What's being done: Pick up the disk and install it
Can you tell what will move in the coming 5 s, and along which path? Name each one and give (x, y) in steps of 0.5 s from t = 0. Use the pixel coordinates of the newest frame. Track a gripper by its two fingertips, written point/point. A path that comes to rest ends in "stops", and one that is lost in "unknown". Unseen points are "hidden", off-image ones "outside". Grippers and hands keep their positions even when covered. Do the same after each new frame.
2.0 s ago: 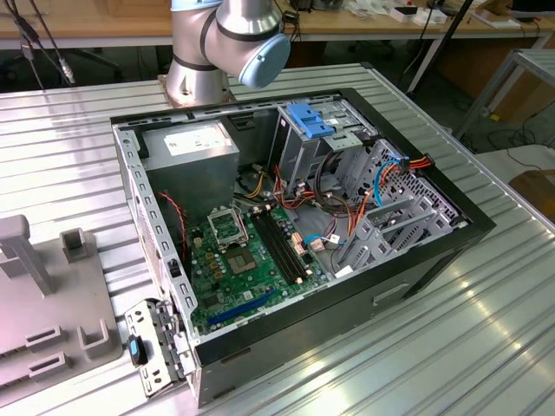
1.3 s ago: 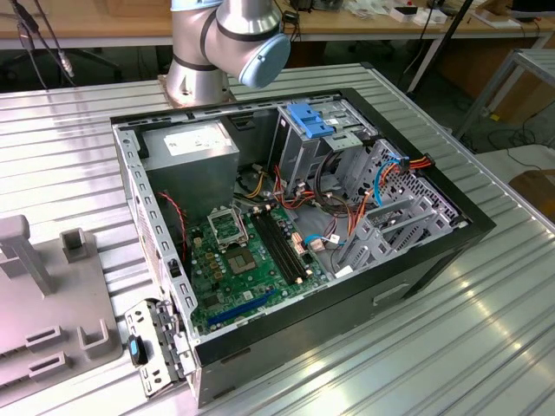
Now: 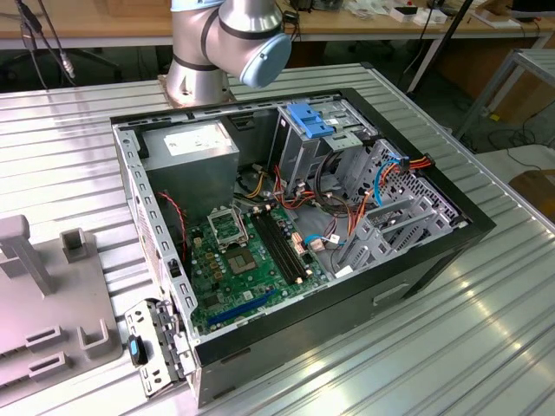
hard disk in blue caddy: hidden (0, 26) (0, 25) (0, 24) (0, 24) (0, 23) (1, 23) (1, 23) (1, 23) (4, 22) (18, 22)

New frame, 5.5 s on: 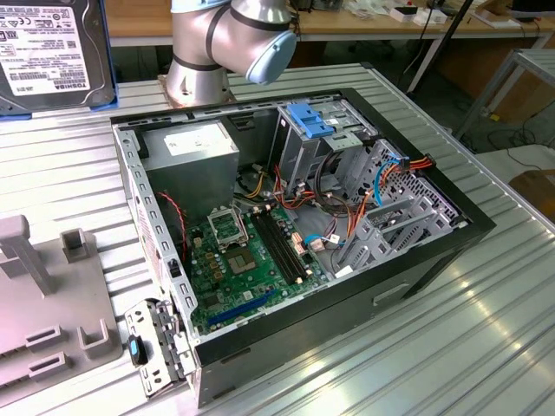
hard disk in blue caddy: (31, 22) (46, 22) (57, 21) (67, 21) (83, 21) (93, 20) (104, 20) (114, 20) (122, 20) (136, 19) (149, 19)

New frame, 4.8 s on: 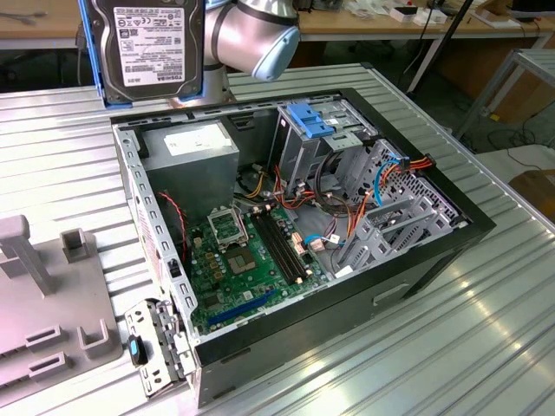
hard disk in blue caddy: (144, 19) (158, 19) (172, 19) (187, 19) (196, 20) (202, 21) (208, 22) (213, 24) (218, 25) (219, 26) (225, 30)
gripper: outside outside outside outside outside outside outside/(199, 3) outside/(199, 4) outside/(199, 4) outside/(202, 5) outside/(208, 9)

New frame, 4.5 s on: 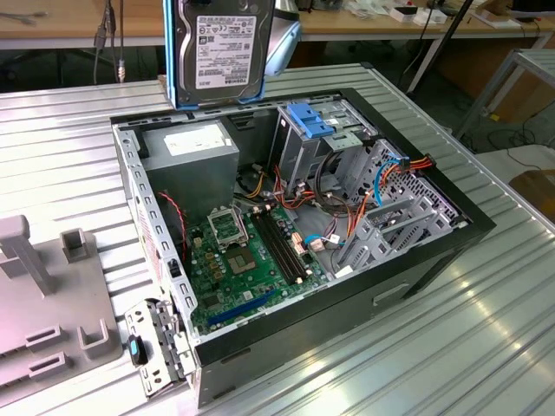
hard disk in blue caddy: (219, 26) (225, 30) (232, 34) (239, 37) (246, 41) (253, 45) (263, 48) (275, 51) (286, 54) (296, 59) (306, 64)
gripper: outside/(202, 5) outside/(208, 9) (203, 2)/(214, 13) (211, 7)/(222, 18) (220, 11)/(231, 23) (225, 14)/(237, 26) (235, 15)/(247, 27) (253, 17)/(266, 29) (262, 21)/(275, 33) (272, 27)/(287, 39) (281, 31)/(296, 43)

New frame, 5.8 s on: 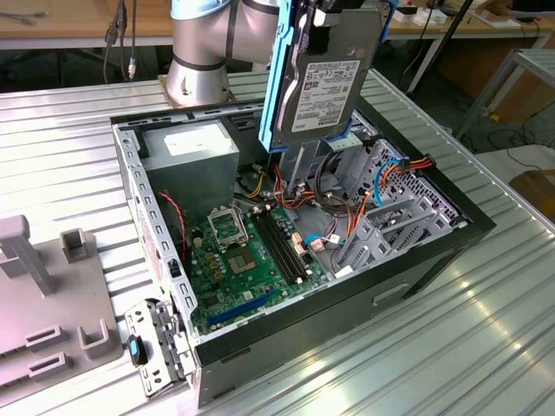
hard disk in blue caddy: (323, 73) (326, 73) (329, 73) (331, 73) (335, 73) (338, 73) (341, 73) (344, 73) (349, 73) (354, 73) (357, 73)
gripper: (299, 39)/(315, 52) (303, 40)/(319, 53) (306, 40)/(323, 53) (310, 40)/(326, 53) (313, 40)/(329, 53) (316, 40)/(333, 53) (320, 40)/(337, 53) (324, 40)/(340, 52) (329, 40)/(346, 52) (334, 40)/(351, 53) (338, 41)/(355, 53)

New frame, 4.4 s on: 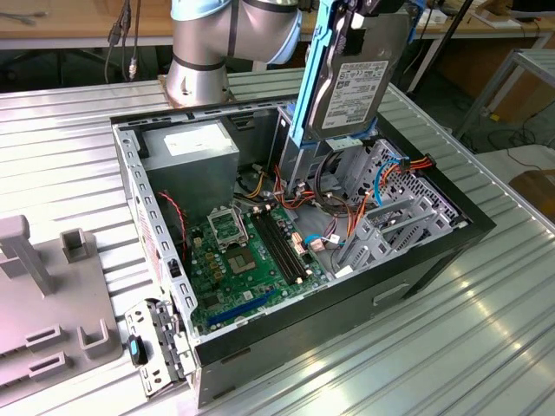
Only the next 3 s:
hard disk in blue caddy: (353, 73) (357, 73) (360, 73) (363, 73) (365, 73) stops
gripper: (333, 40)/(350, 53) (337, 41)/(354, 53) (341, 41)/(358, 53) (344, 41)/(361, 53) (345, 41)/(362, 53) stops

